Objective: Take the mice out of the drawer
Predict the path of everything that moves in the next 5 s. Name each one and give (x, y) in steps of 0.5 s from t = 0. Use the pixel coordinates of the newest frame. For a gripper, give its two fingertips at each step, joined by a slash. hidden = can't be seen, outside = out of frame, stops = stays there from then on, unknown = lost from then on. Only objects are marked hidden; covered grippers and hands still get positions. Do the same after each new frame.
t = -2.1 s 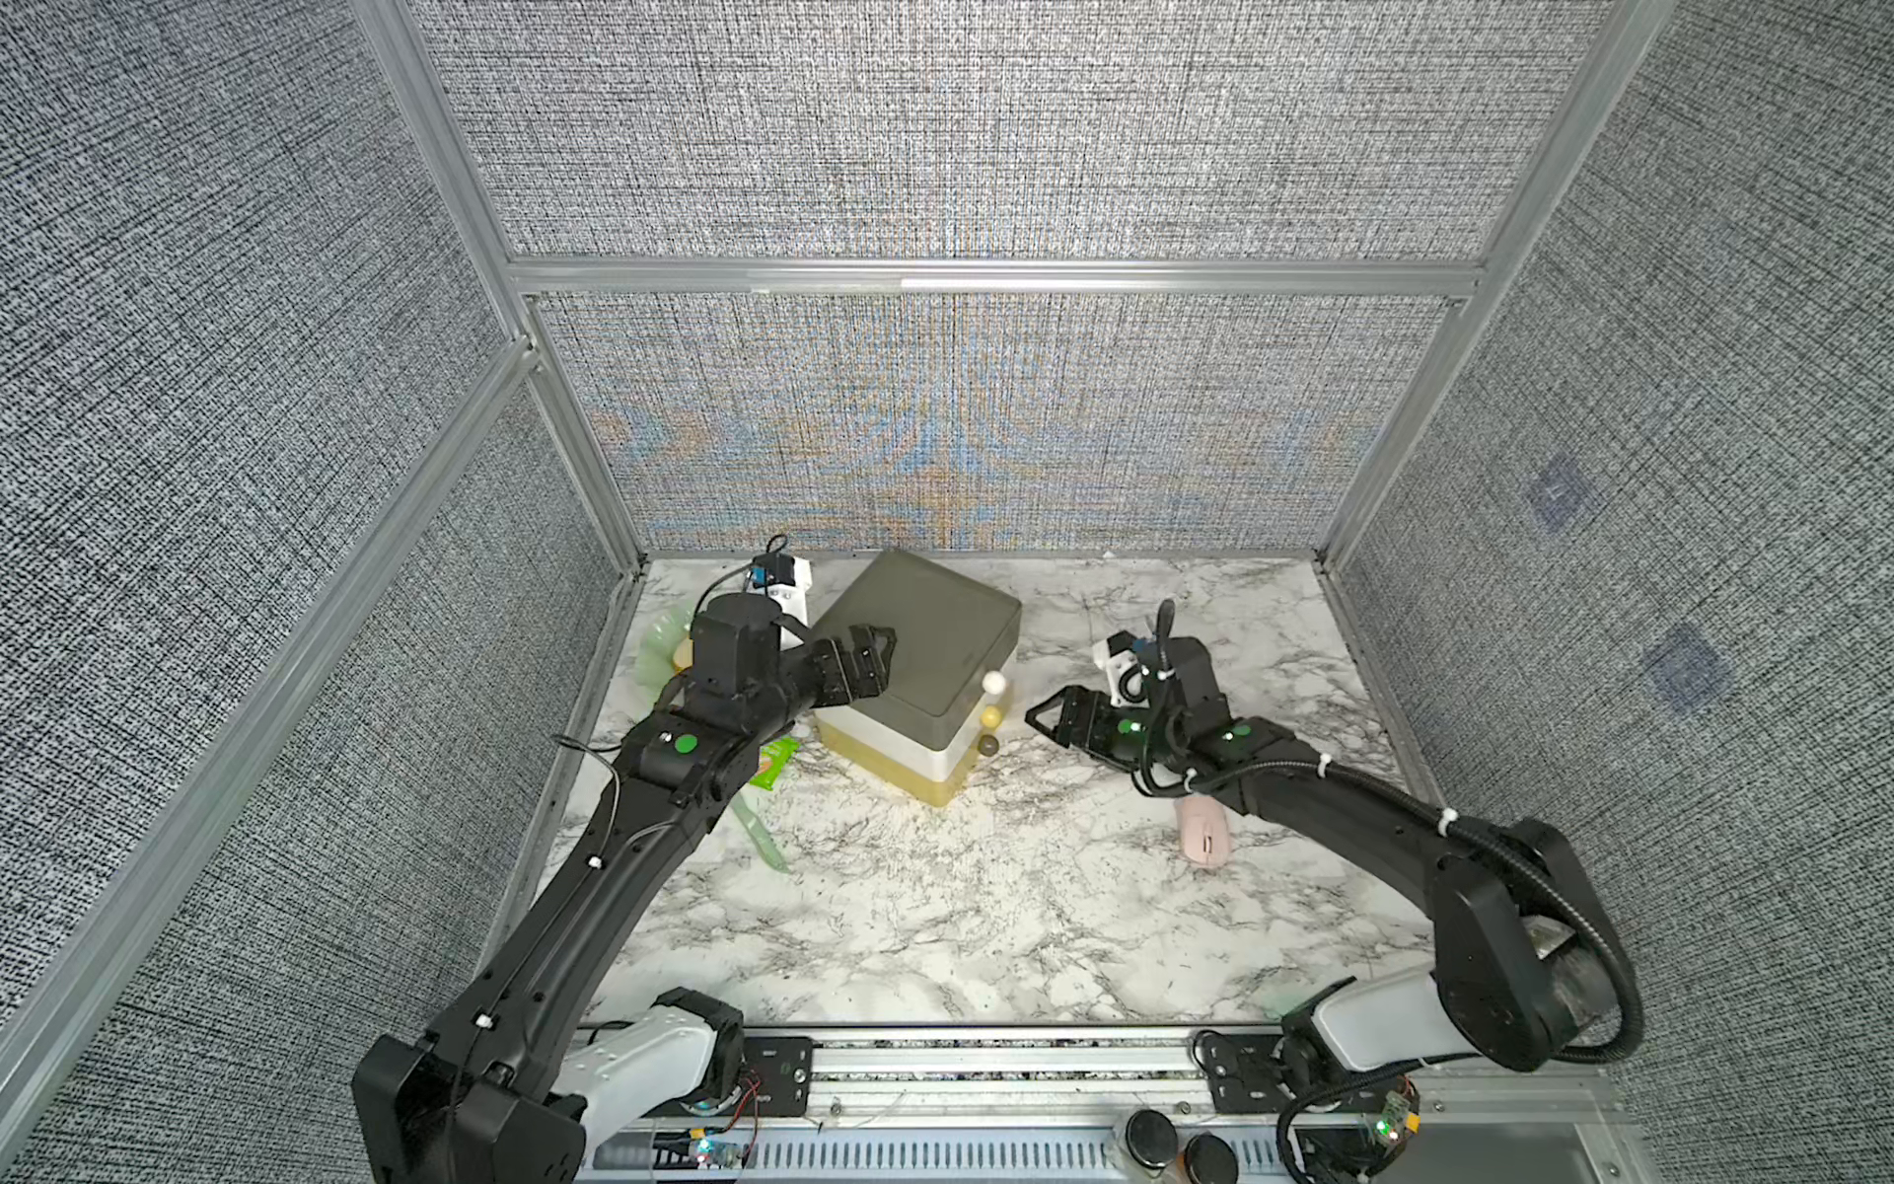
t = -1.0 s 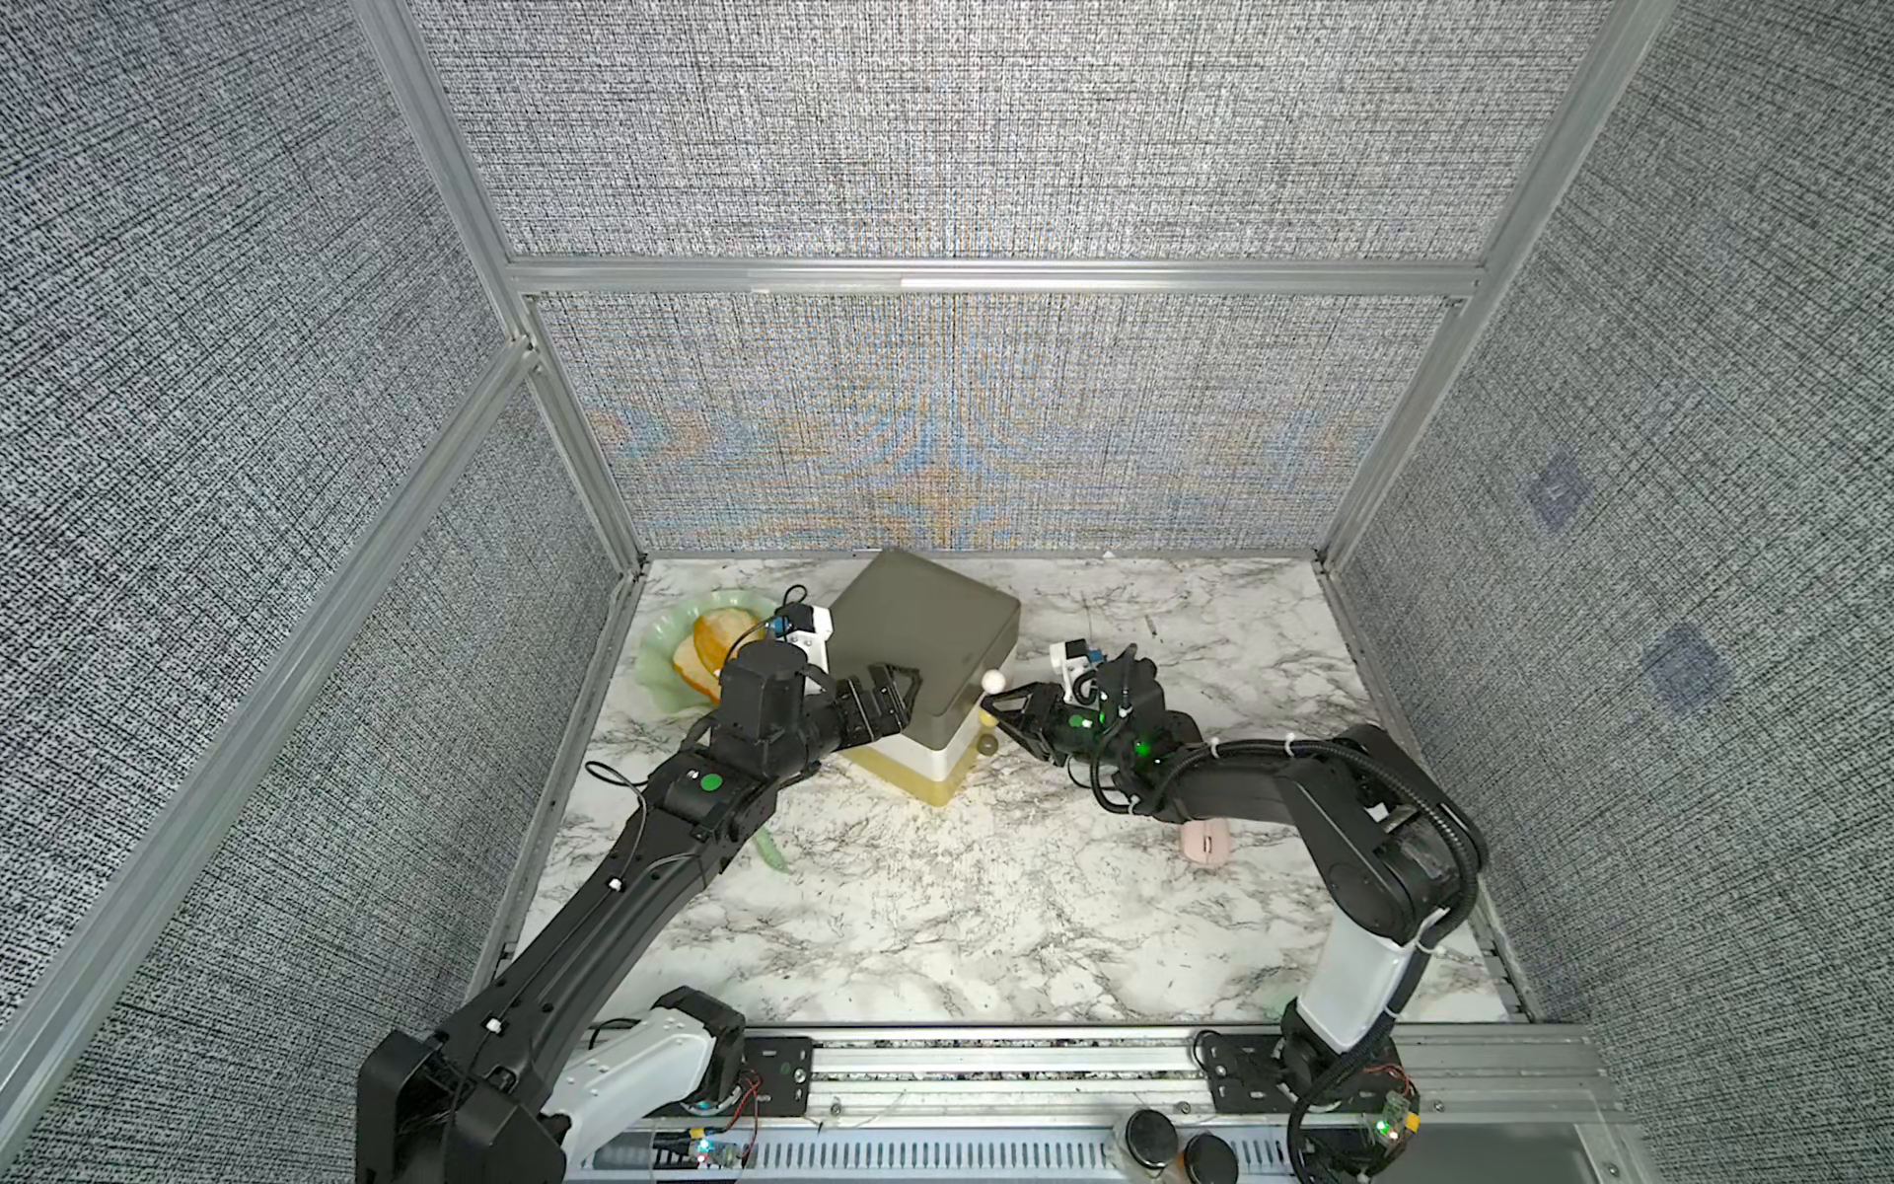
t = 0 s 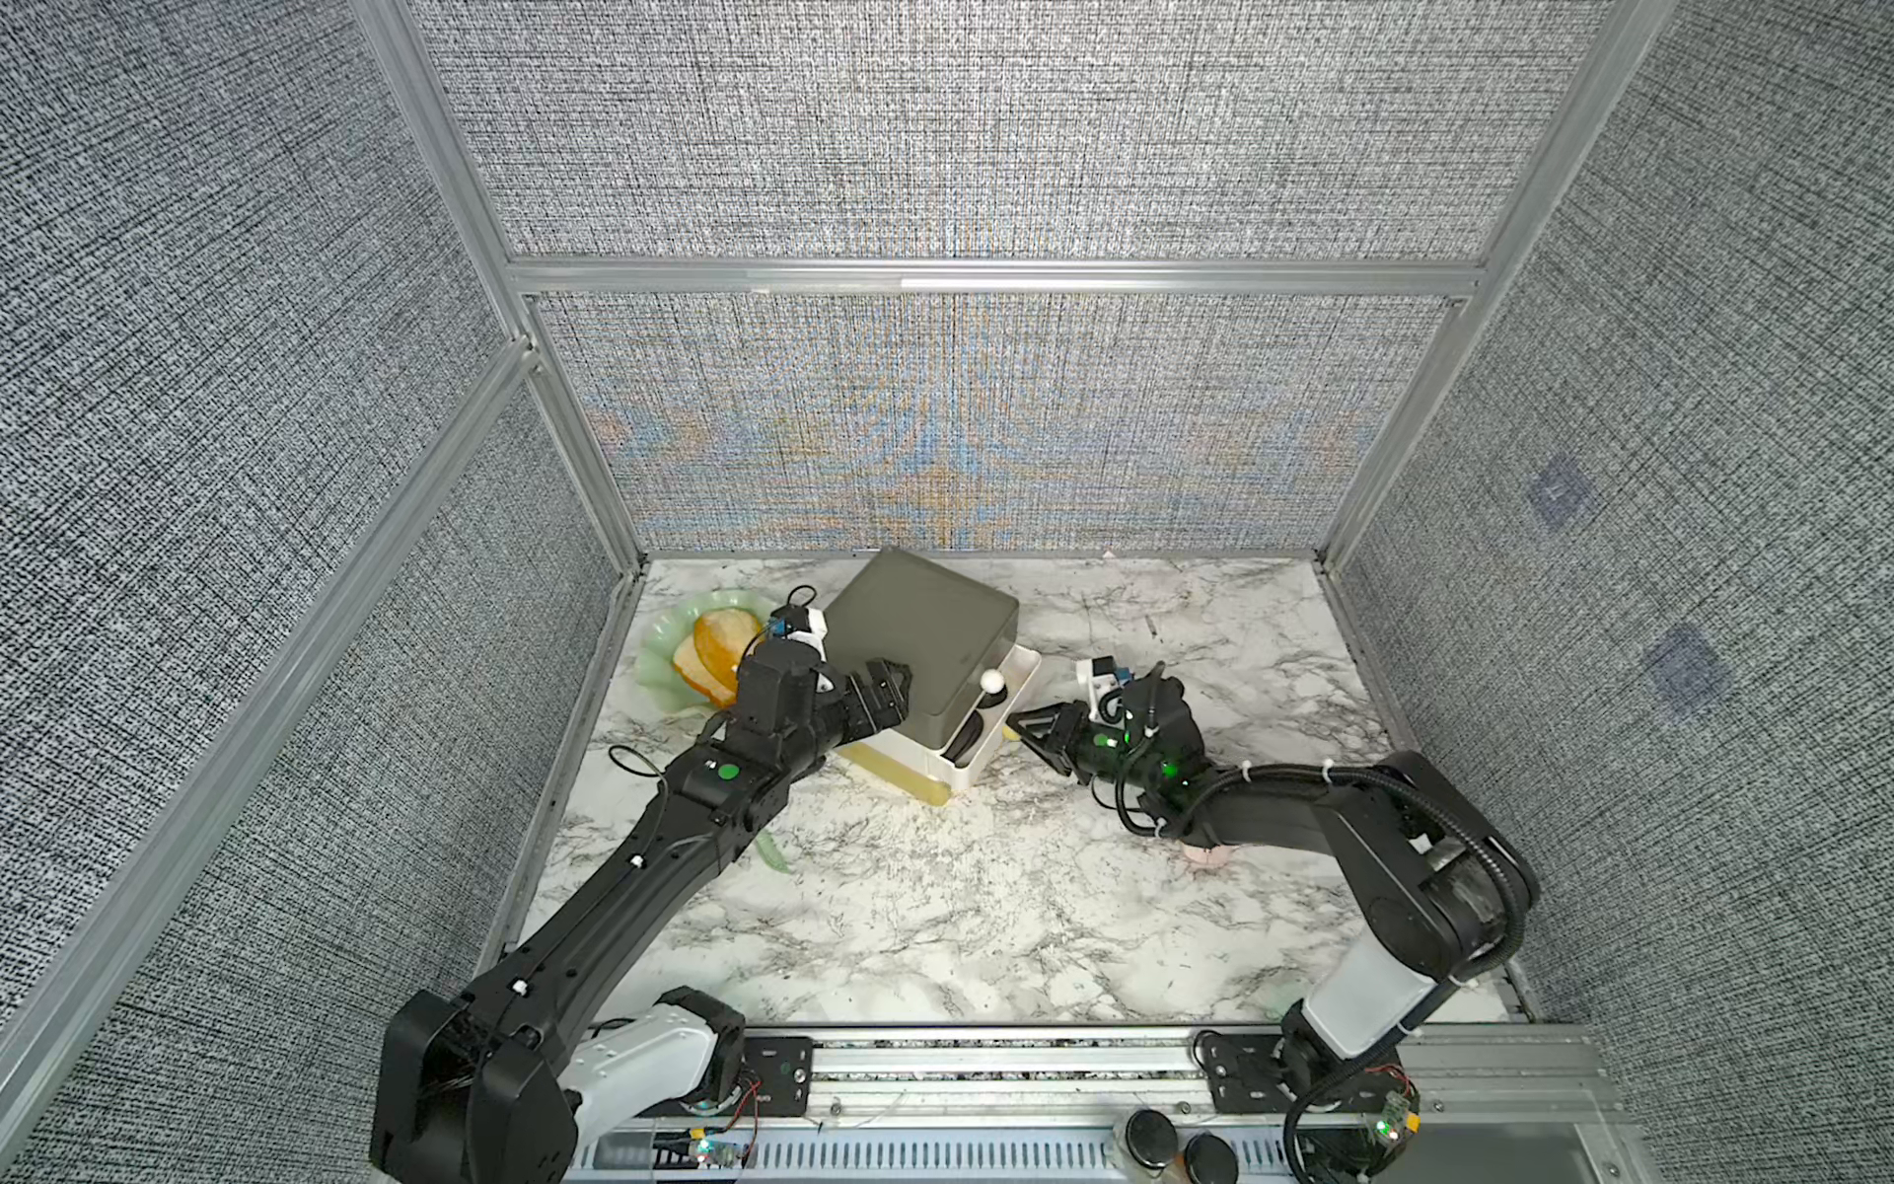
white drawer with yellow knob: (944, 699) (974, 711) (985, 716) stops
black mouse: (983, 684) (1012, 694) (1024, 699) (1024, 699) (1024, 699) (1027, 702) (1042, 715) (1042, 719) (1042, 716) stops
black mouse: (956, 737) (983, 752) (997, 758) stops
robot's right gripper: (1008, 722)/(1013, 729) (1044, 742)/(1049, 749) (1056, 746)/(1063, 757) (1095, 706)/(1127, 726) (1030, 688)/(1072, 682) (1020, 711)/(1059, 701) (1049, 720)/(1090, 710) (1039, 715)/(1081, 703) (1028, 720)/(1074, 709) (1013, 715)/(1058, 703) (1016, 709)/(1059, 699)

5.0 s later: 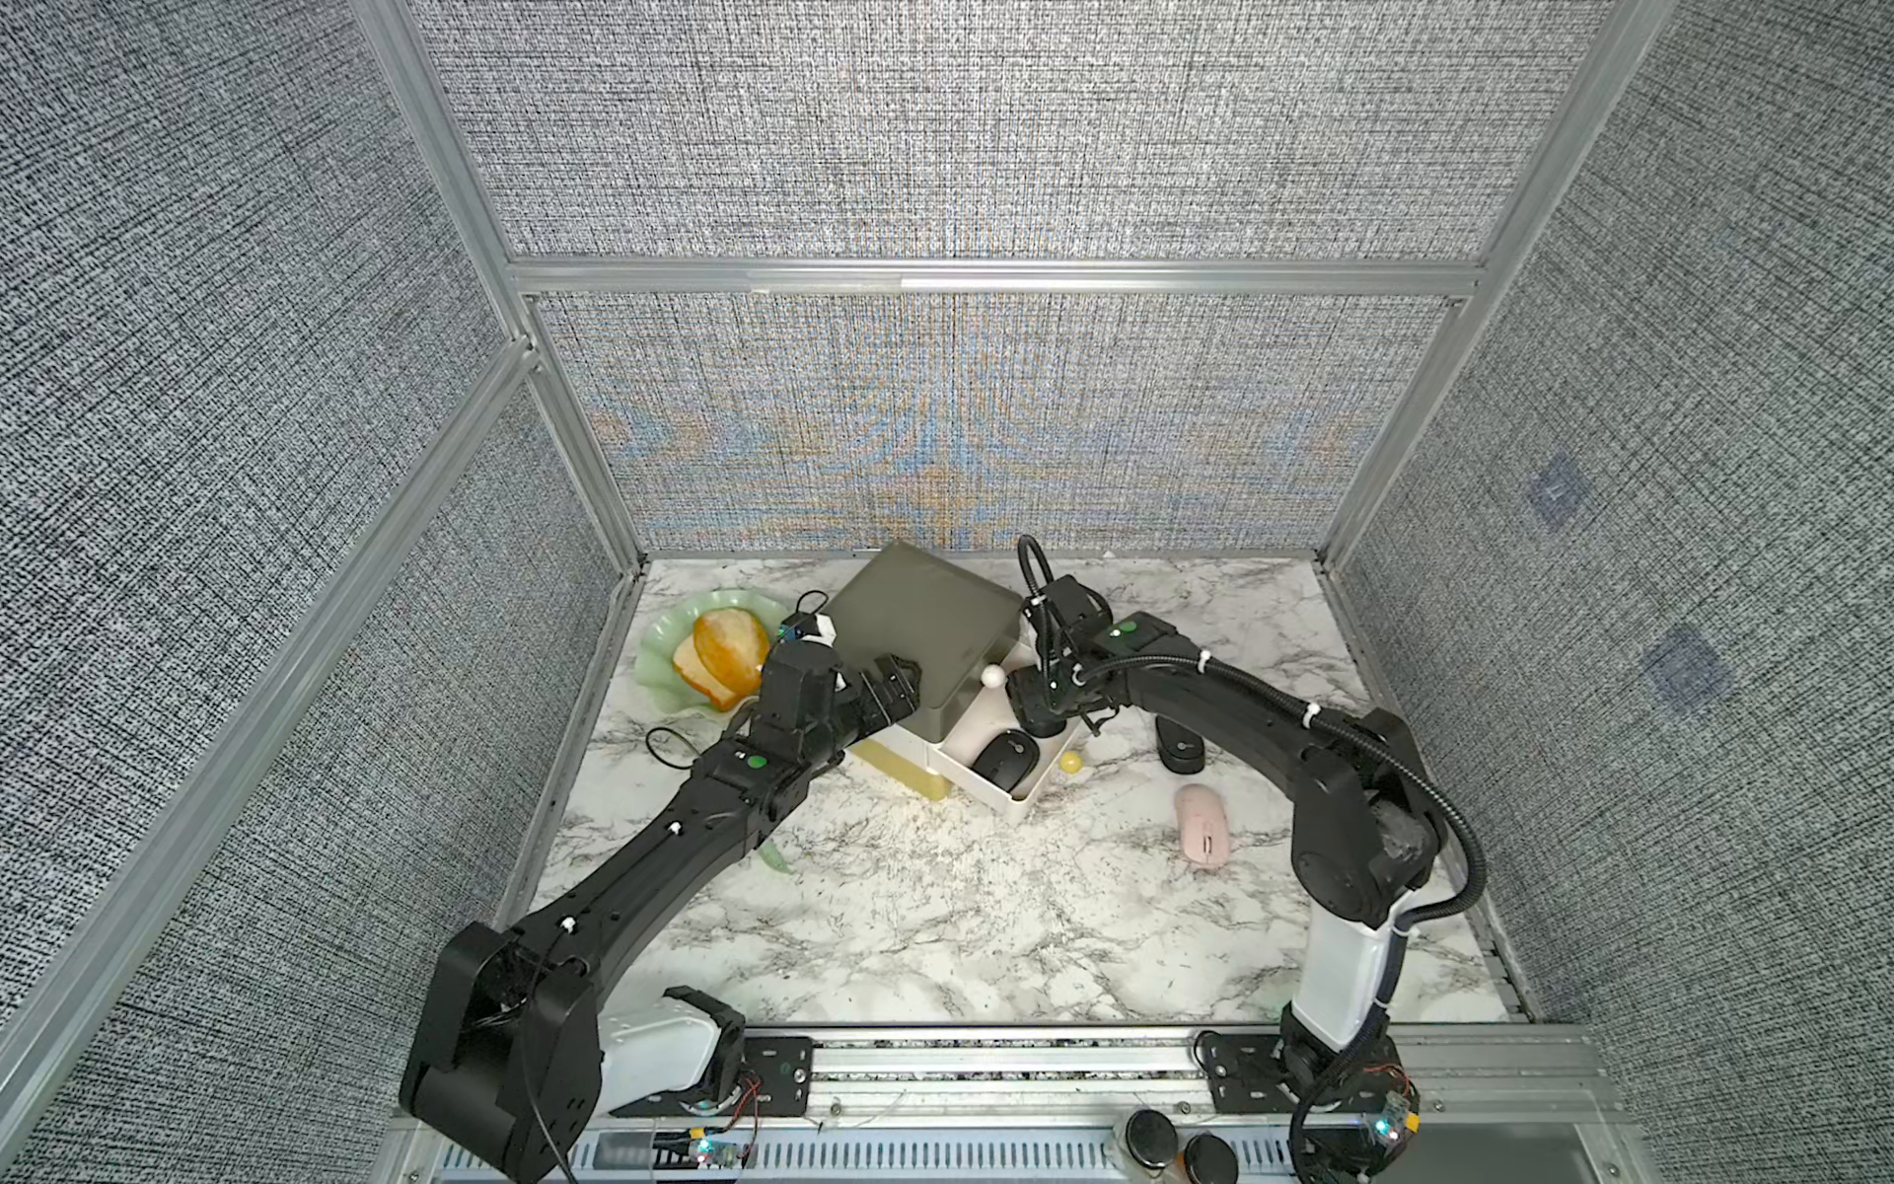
robot's right gripper: (1016, 709)/(1059, 699) (1027, 710)/(1070, 699) (1019, 710)/(1062, 699) (1023, 709)/(1060, 699) (1019, 713)/(1060, 698) (1019, 709)/(1054, 695) (1028, 705)/(1063, 693) (1037, 691)/(1073, 683) stops

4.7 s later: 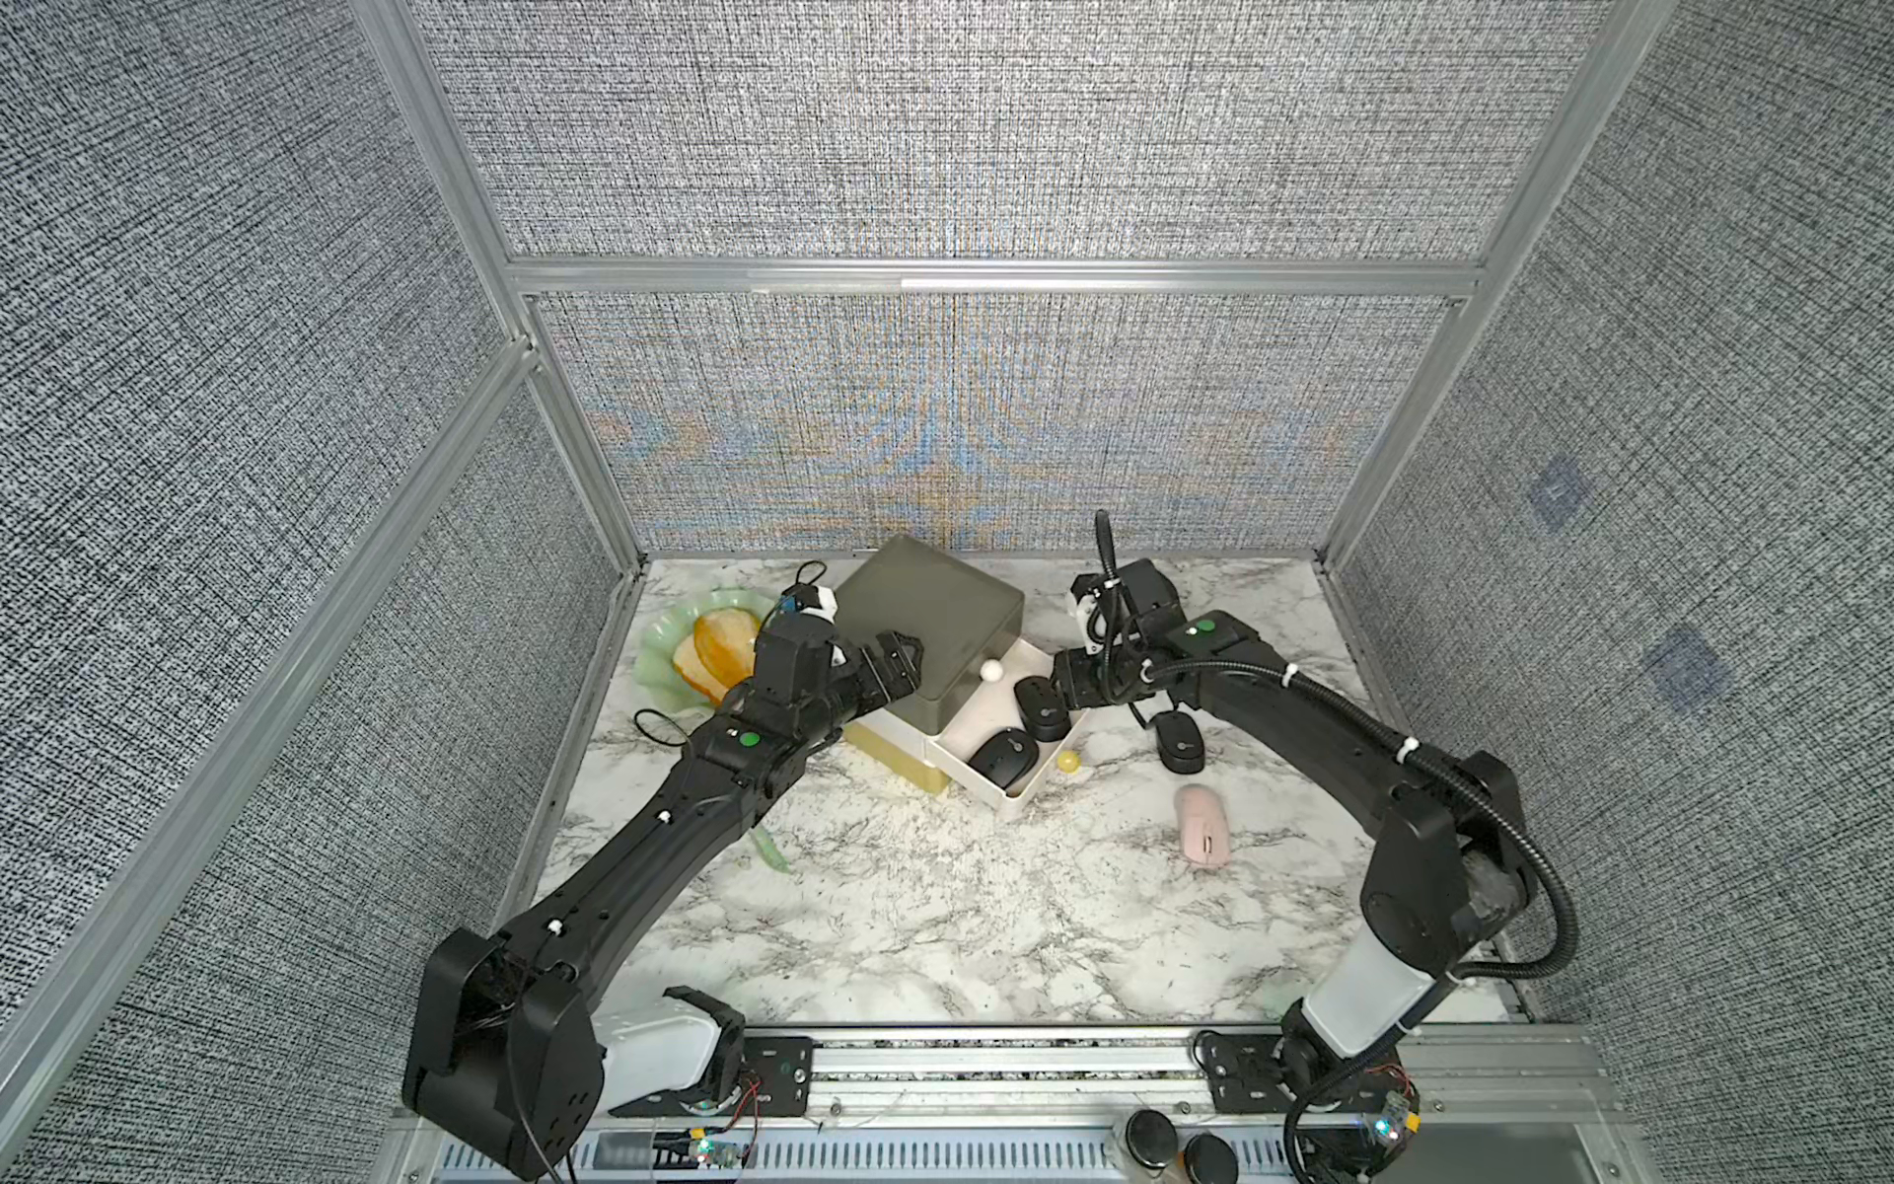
robot's right gripper: (1050, 688)/(1087, 683) (1051, 692)/(1097, 691) (1047, 733)/(1108, 736) (1025, 744)/(1086, 748) (1048, 744)/(1110, 747) (1067, 737)/(1130, 741) (1062, 712)/(1126, 710) (1031, 702)/(1079, 693) (1030, 708)/(1074, 701) stops

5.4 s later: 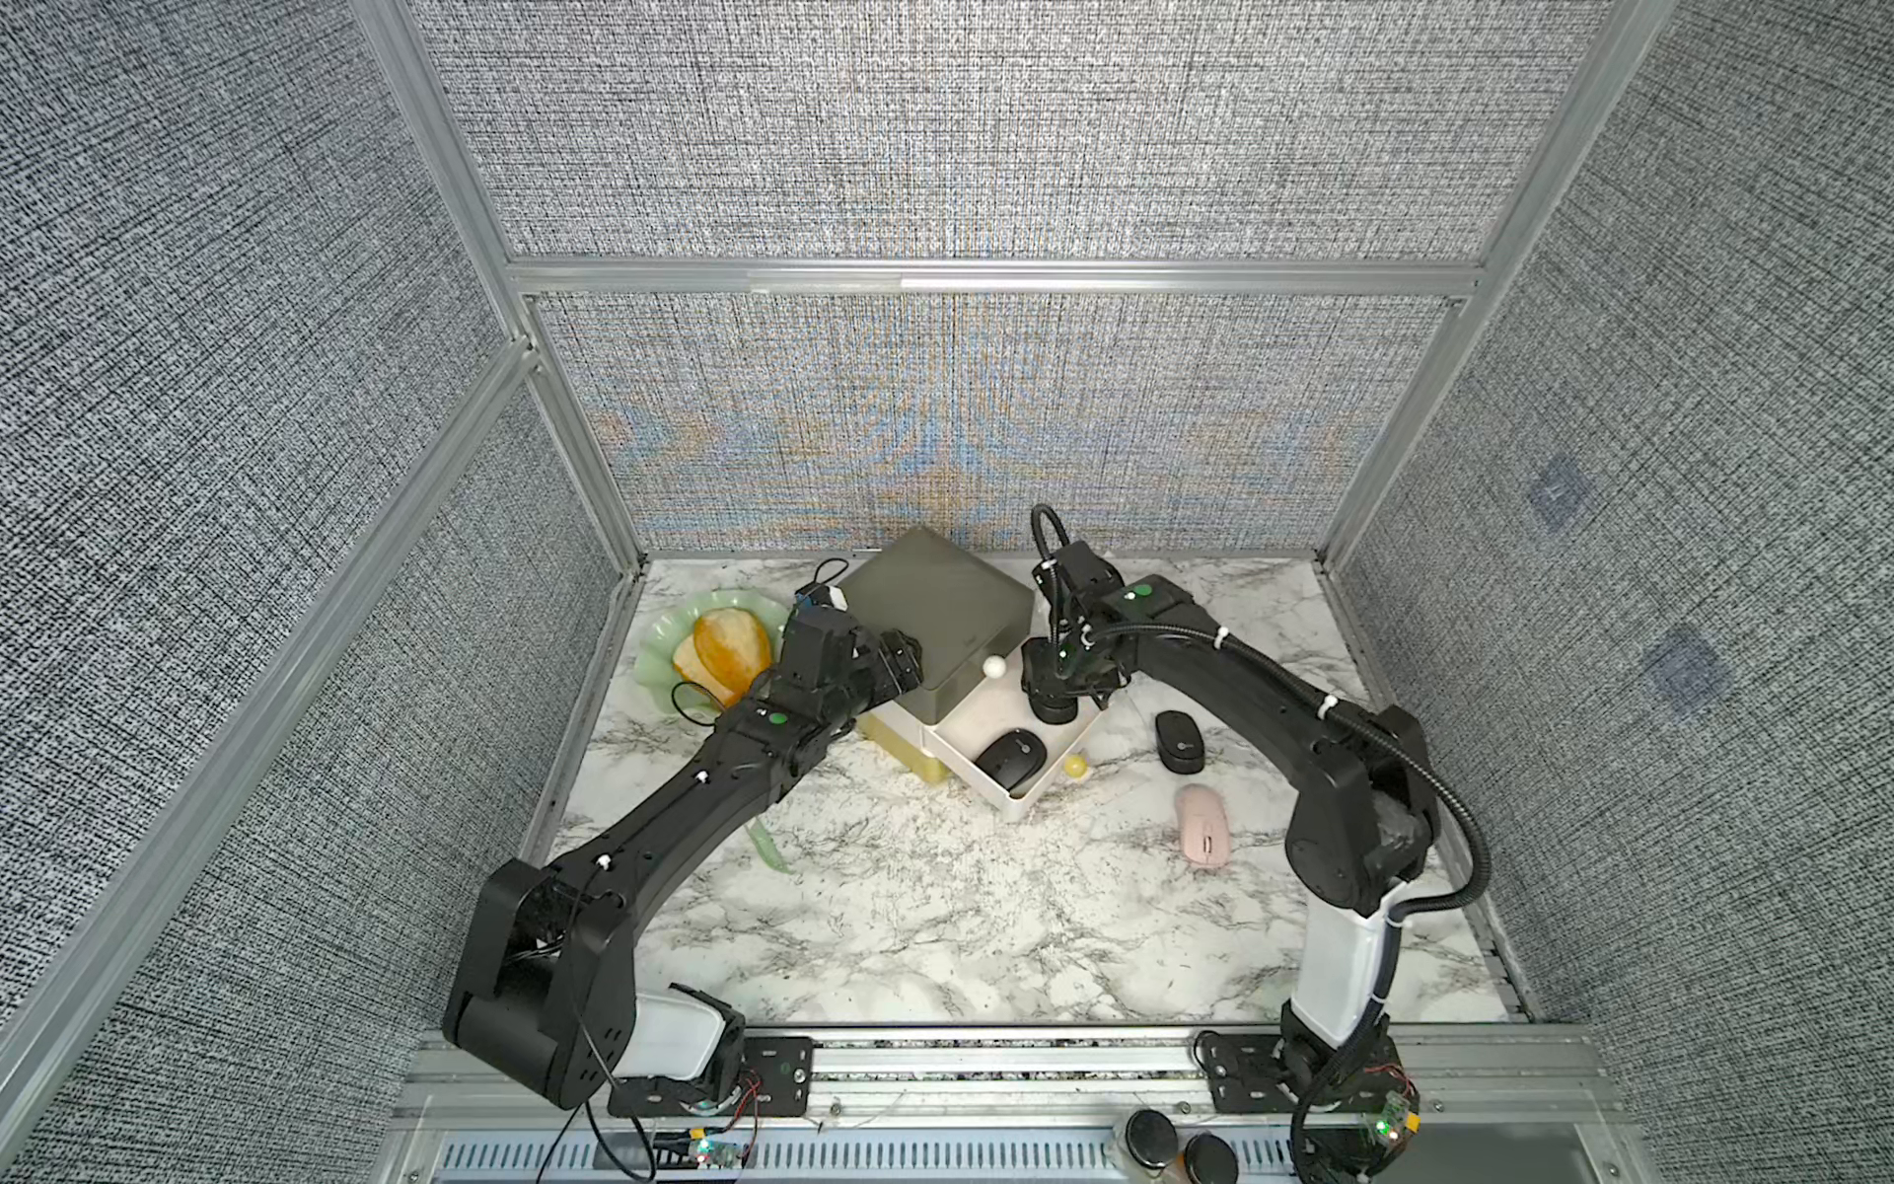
black mouse: (1051, 690) (1111, 701) (1157, 799) (1125, 826) (1134, 838) stops
robot's left gripper: (865, 671)/(918, 646) (857, 662)/(924, 639) (872, 691)/(938, 676) (875, 698)/(941, 682) (874, 697)/(940, 681) (876, 685)/(942, 669) (874, 671)/(940, 655) (874, 670)/(939, 651) (868, 672)/(930, 652) (860, 681)/(915, 660) (859, 676)/(911, 655)
robot's right gripper: (1027, 685)/(1065, 682) (1093, 680)/(1133, 680) (1132, 798)/(1173, 801) (1101, 818)/(1141, 821) (1114, 836)/(1154, 838) (1106, 799)/(1162, 803) (1049, 736)/(1103, 721) (1002, 751)/(1048, 723) (1000, 758)/(1044, 727) (1021, 730)/(1069, 703) (1019, 746)/(1063, 714)

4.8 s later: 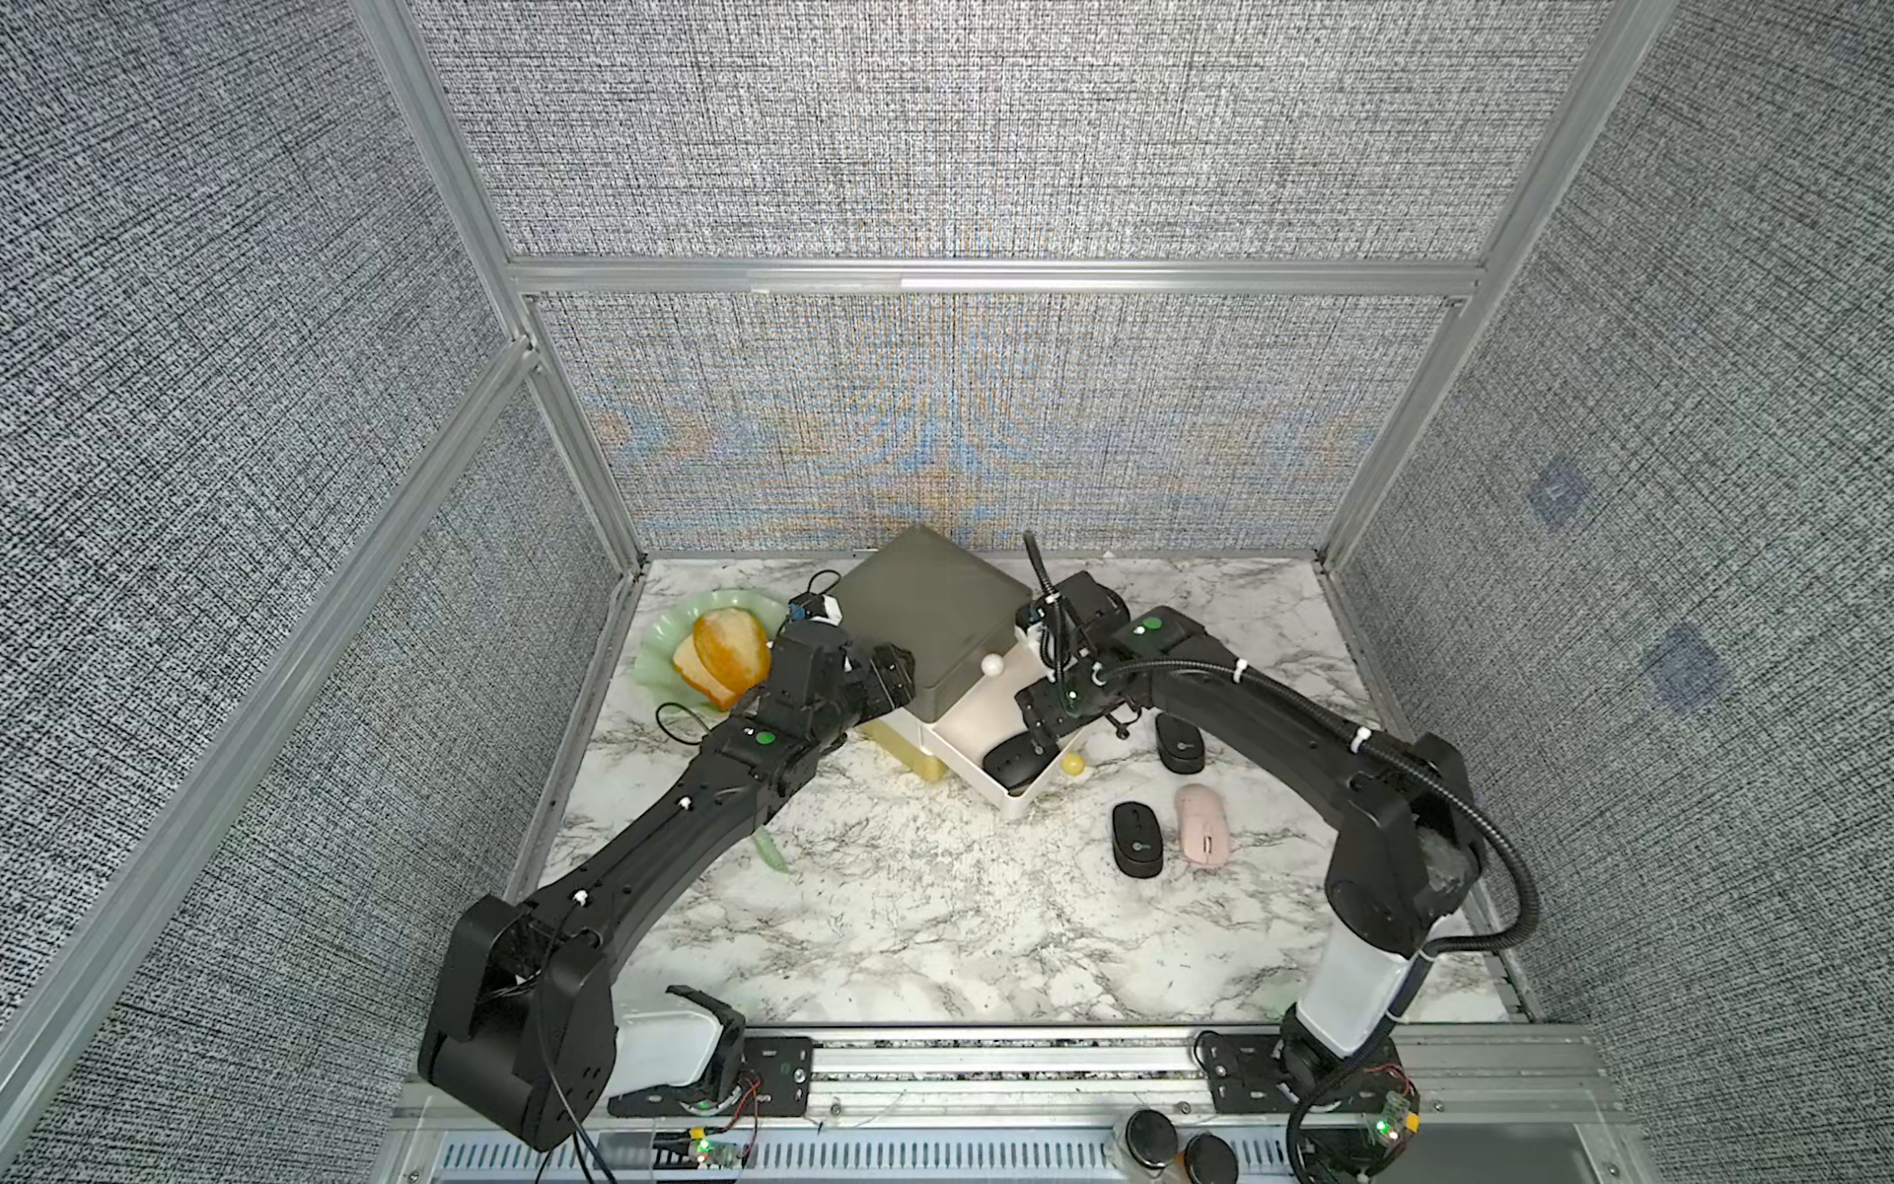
black mouse: (1015, 761) (1015, 761) (1022, 748) (1030, 736) (1033, 729) (1035, 726) (1036, 722) (1037, 721) (1038, 720) (1039, 719) (1053, 719)
robot's left gripper: (858, 679)/(910, 658) (865, 675)/(915, 655) (870, 663)/(912, 644) (871, 659)/(912, 641) (871, 659)/(912, 640) (873, 661)/(913, 641) (875, 660)/(915, 639) (874, 659)/(916, 638) (877, 655)/(917, 632) (875, 644)/(911, 622) (873, 628)/(904, 607)
robot's right gripper: (1028, 724)/(1076, 698) (1015, 759)/(1049, 717) (1010, 772)/(1033, 725) (1011, 755)/(1035, 708) (1020, 734)/(1047, 685) (1017, 756)/(1042, 700) (1020, 737)/(1046, 682) (1026, 701)/(1066, 655) (1040, 698)/(1112, 704) (1036, 748)/(1108, 758) (1077, 752)/(1147, 764)

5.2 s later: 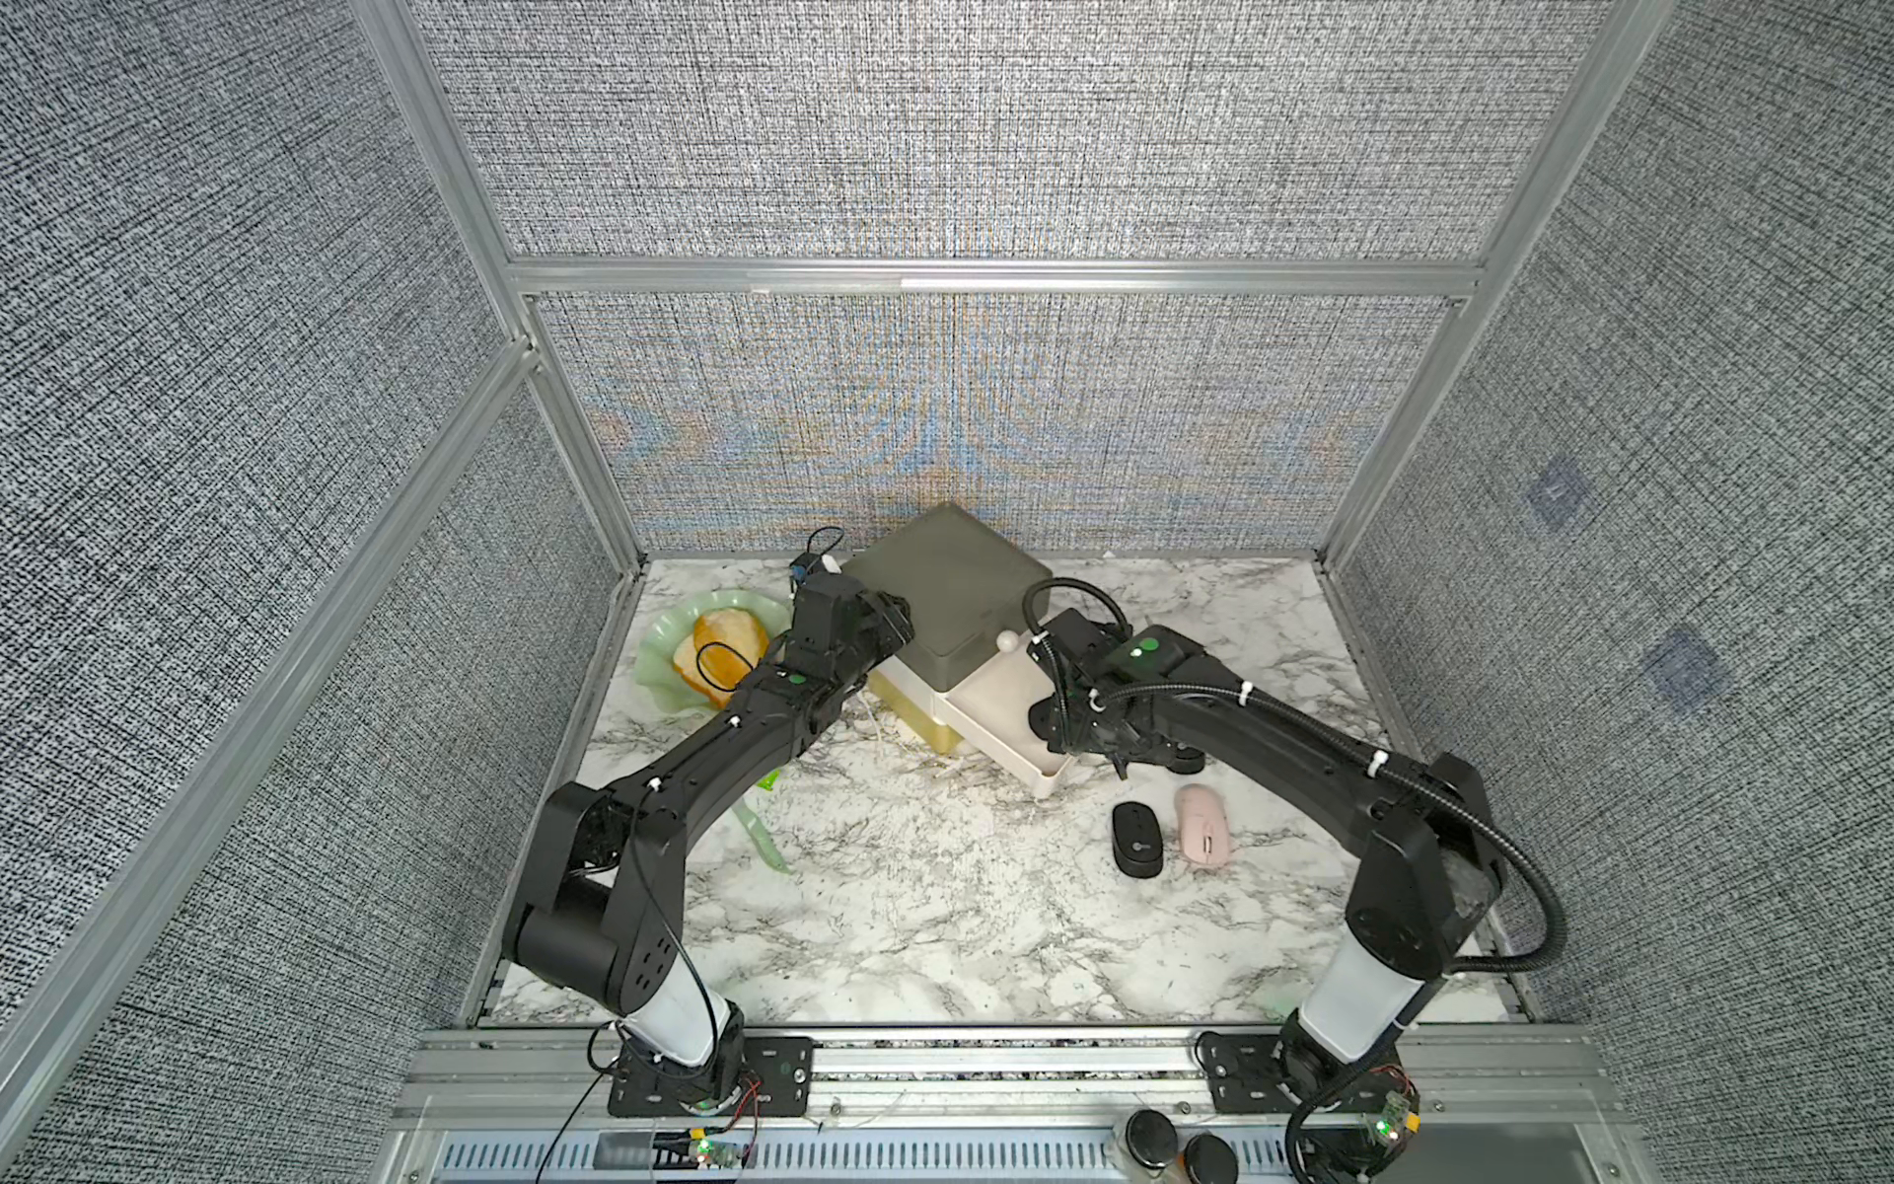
black mouse: (1062, 719) (1062, 716) (1062, 716) (1060, 719) (1051, 722) (1051, 723) (1049, 723) (1052, 711) (1082, 717) (1092, 855) (1080, 855)
robot's left gripper: (874, 628)/(904, 607) (876, 632)/(910, 610) (883, 634)/(918, 614) (883, 634)/(918, 614) (883, 633)/(918, 613) (883, 633)/(917, 613) (883, 633)/(917, 613) (882, 634)/(917, 613) (872, 646)/(920, 624) (858, 675)/(911, 659) (857, 685)/(909, 668)
robot's right gripper: (1074, 735)/(1146, 743) (1049, 689)/(1107, 705) (1043, 696)/(1087, 720) (1043, 683)/(1088, 714) (1032, 680)/(1085, 708) (1016, 696)/(1075, 706) (1021, 709)/(1066, 710) (1027, 684)/(1062, 687) (1067, 689)/(1106, 693) (1071, 824)/(1110, 830) (1061, 829)/(1097, 836)

